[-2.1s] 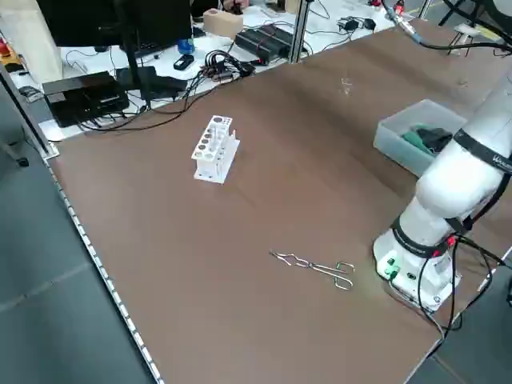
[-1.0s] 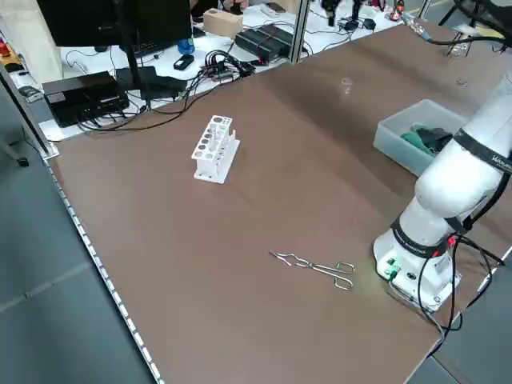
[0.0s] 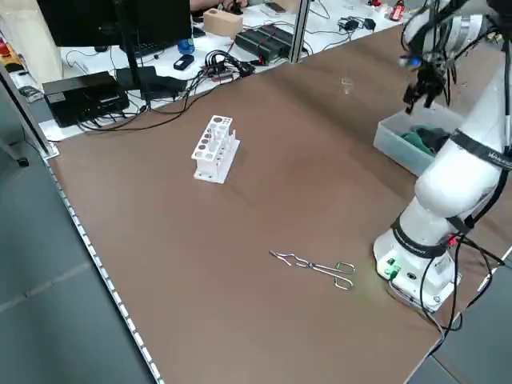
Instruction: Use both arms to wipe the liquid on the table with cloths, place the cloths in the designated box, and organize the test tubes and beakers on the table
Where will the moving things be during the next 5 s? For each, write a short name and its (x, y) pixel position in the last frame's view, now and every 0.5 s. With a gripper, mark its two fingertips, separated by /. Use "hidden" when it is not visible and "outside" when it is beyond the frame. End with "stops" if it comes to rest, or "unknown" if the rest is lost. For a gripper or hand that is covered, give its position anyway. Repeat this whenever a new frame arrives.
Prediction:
green cloth: (417, 142) (417, 142) (417, 143) (414, 138) (407, 125) (391, 114) (362, 106) (343, 122) (326, 144) (310, 165) (309, 164)
robot's left gripper: (426, 108)/(409, 113) (429, 134)/(413, 141) (424, 141)/(408, 146) (414, 148)/(409, 150) (405, 130)/(404, 131) (396, 97)/(395, 97) (365, 88)/(363, 88) (341, 121)/(340, 122) (321, 148)/(320, 148) (303, 168)/(302, 168) (283, 190)/(282, 190)
robot's right gripper: outside outside outside (431, 26)/(420, 30) (435, 52)/(422, 56) (441, 63)/(428, 69) (458, 86)/(445, 92) (443, 115)/(431, 124) (438, 123)/(426, 133) (436, 128)/(425, 136) (429, 132)/(427, 133)

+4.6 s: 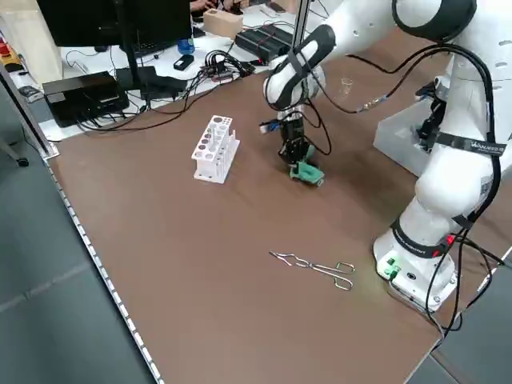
green cloth: (306, 170) (310, 162) (314, 155) (318, 147) (331, 142) (317, 157) (295, 177) (293, 177) (321, 146) (349, 115) (377, 107)
dark grey and green cloth: (432, 140) hidden hidden hidden hidden hidden hidden (450, 73) (448, 78) (446, 82) (451, 82)
robot's left gripper: (299, 173)/(298, 173) (281, 191)/(280, 192) (302, 174)/(301, 175) (327, 147)/(326, 147) (341, 139)/(340, 140) (317, 169)/(316, 169) (285, 189)/(284, 189) (281, 187)/(280, 187) (320, 146)/(319, 147) (344, 109)/(343, 109) (399, 77)/(398, 78)
robot's right gripper: (434, 129)/(425, 136) (429, 132)/(427, 133) (438, 93)/(436, 95) (441, 38)/(439, 39) (435, 35)/(434, 36) (437, 54)/(436, 55) (444, 72)/(443, 72) (458, 66)/(457, 67) (465, 74)/(465, 74) (449, 79)/(449, 80) (442, 81)/(441, 81)

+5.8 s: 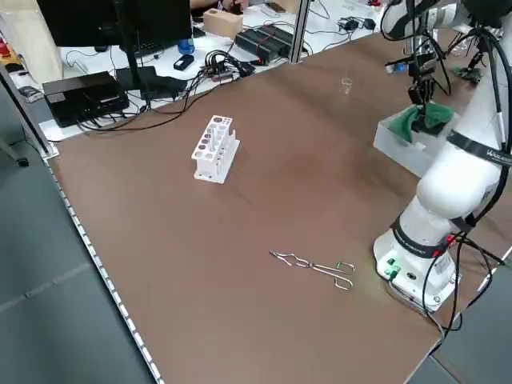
green cloth: (421, 121) (415, 139) (411, 150) stops
dark grey and green cloth: (468, 75) (458, 81) (452, 84) hidden hidden hidden hidden hidden hidden hidden hidden
robot's left gripper: (425, 114)/(422, 115) (424, 96)/(416, 100) (376, 67)/(370, 75) (361, 58)/(355, 67) (349, 53)/(342, 62) (348, 53)/(341, 63) (345, 60)/(338, 70) (347, 63)/(341, 72) stops
robot's right gripper: (470, 73)/(469, 73) (462, 78)/(461, 78) (441, 86)/(440, 86) (444, 81)/(443, 80) (463, 70)/(462, 70) (450, 60)/(450, 60) (433, 49)/(433, 49) (426, 40)/(425, 40) (423, 49)/(422, 49) (437, 79)/(435, 79) (450, 114)/(449, 114)

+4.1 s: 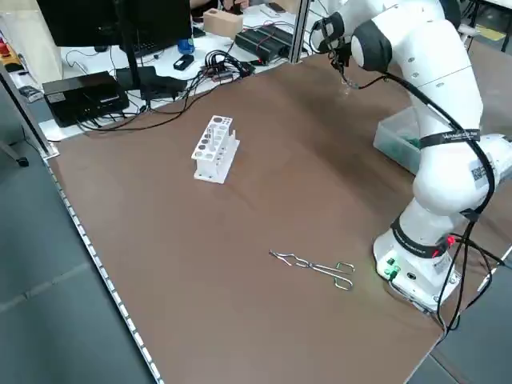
glass test tube: (345, 80) (345, 79) (344, 78) (344, 78) (349, 64) (339, 57) (308, 61) (275, 75) (242, 93) (216, 108) (218, 115)
robot's left gripper: (346, 64)/(342, 70) (346, 65)/(343, 70) (346, 64)/(343, 68) (347, 60)/(344, 64) (355, 46)/(352, 49) (353, 28)/(350, 31) (317, 37)/(314, 40) (283, 48)/(278, 49) (234, 62)/(229, 64) (221, 90)/(216, 93) (221, 98)/(216, 101)
robot's right gripper: (425, 53)/(424, 53) (443, 93)/(441, 93) (449, 114)/(448, 114) (448, 107)/(440, 109) (444, 76)/(430, 79) (433, 27)/(425, 29) (440, 10)/(438, 12) (413, 9)/(415, 15) (387, 23)/(394, 27) (366, 46)/(378, 50) (358, 65)/(371, 71)

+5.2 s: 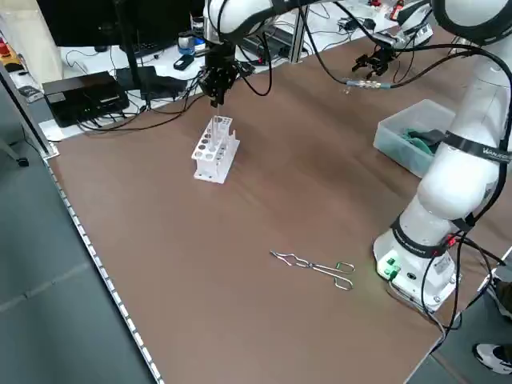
glass test tube: (218, 118) (218, 124) (217, 130) (216, 134) stops
small glass beaker: (346, 86) (346, 86) (346, 86) (346, 86) (346, 86) (346, 86) (346, 86) (349, 76) (352, 60) (354, 50) hidden
robot's left gripper: (220, 101)/(215, 103) (224, 100)/(213, 106) (229, 80)/(207, 89) (262, 43)/(238, 50) (277, 12)/(251, 19) (297, 4)/(272, 10) stops
robot's right gripper: (355, 70)/(369, 77) (351, 78)/(364, 86) (346, 82)/(360, 89) (344, 84)/(358, 92) (342, 85)/(355, 93) (341, 86)/(352, 94) (342, 88)/(348, 93) (340, 81)/(346, 85) (344, 64)/(349, 69) (358, 41)/(364, 45) (383, 29)/(389, 32)

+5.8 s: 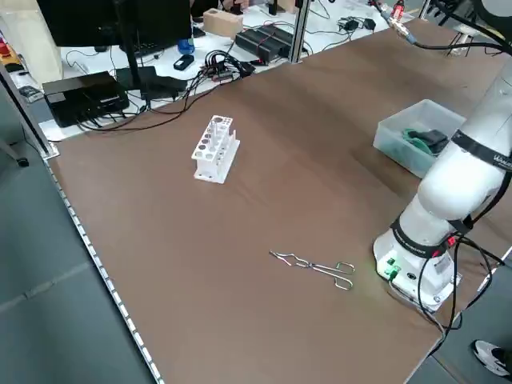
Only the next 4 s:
robot's right gripper: (432, 10)/(439, 13) (456, 11)/(462, 14) (465, 18)/(472, 20) (468, 25)/(474, 28) (470, 25)/(477, 27) (469, 23)/(481, 27) (475, 22)/(487, 28) (485, 16)/(498, 22) (481, 3)/(496, 7)

